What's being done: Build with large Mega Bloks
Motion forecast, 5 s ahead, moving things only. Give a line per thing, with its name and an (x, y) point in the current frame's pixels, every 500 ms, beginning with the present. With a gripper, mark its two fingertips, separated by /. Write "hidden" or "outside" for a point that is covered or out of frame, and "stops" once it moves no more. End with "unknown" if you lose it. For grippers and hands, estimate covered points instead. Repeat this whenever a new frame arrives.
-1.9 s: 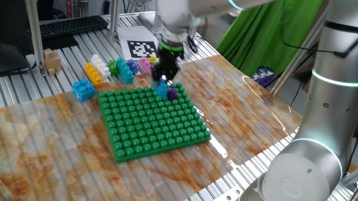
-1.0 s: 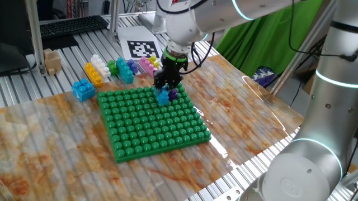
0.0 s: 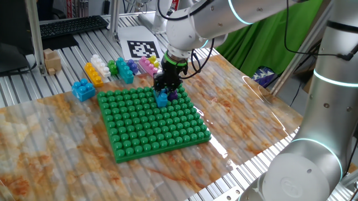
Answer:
small dark purple block: (172, 94) (171, 94) (172, 95) (172, 95) (172, 95) (172, 96) (172, 96) (172, 96) (172, 97) (176, 99) (178, 100)
gripper: (157, 95)/(163, 95) (156, 95)/(162, 95) (156, 96)/(162, 96) (155, 97)/(161, 97) (156, 97)/(162, 97) (155, 97)/(162, 97) (155, 97)/(161, 97) (155, 98)/(161, 98) (154, 99)/(161, 99) (152, 98)/(163, 99) (148, 97)/(168, 99)

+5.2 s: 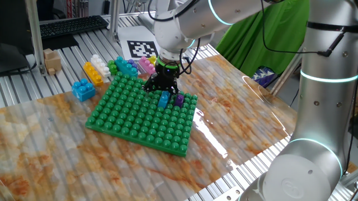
gripper: (147, 97)/(169, 99) (147, 97)/(169, 99) (149, 97)/(168, 99) (150, 96)/(168, 97) (152, 93)/(170, 94) (155, 90)/(173, 91) (158, 90)/(175, 90) (165, 90)/(175, 90) (171, 89)/(174, 88) (172, 89)/(172, 89) (166, 91)/(166, 91)

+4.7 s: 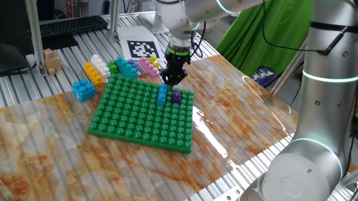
gripper: (169, 90)/(169, 90) (164, 91)/(164, 91) (162, 92)/(162, 92) (162, 92)/(162, 92) (163, 88)/(163, 88) (160, 86)/(160, 86) stops

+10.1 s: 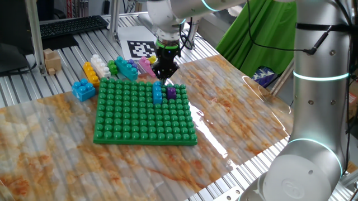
long blue block: (157, 93) (153, 92) (149, 92) stops
small dark purple block: (171, 93) (166, 91) (161, 89) (158, 87) stops
square blue block: (83, 90) (79, 91) (76, 92) stops
gripper: (162, 83)/(162, 83) (157, 86)/(157, 86) (152, 88)/(152, 88) (152, 86)/(152, 86) (151, 81)/(155, 81) (146, 80)/(153, 80) (138, 79)/(147, 80) (131, 81)/(140, 82) (130, 81)/(139, 82) (134, 81)/(136, 81) (135, 82)/(135, 82)

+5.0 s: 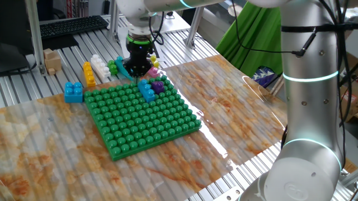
gripper: (135, 82)/(135, 82) (135, 82)/(135, 82) (134, 82)/(134, 82) (126, 84)/(131, 84) (111, 87)/(121, 87) (107, 87)/(116, 87) (111, 87)/(116, 87) (113, 87)/(113, 87) (113, 87)/(113, 87) (113, 87)/(113, 87) (103, 88)/(104, 88)

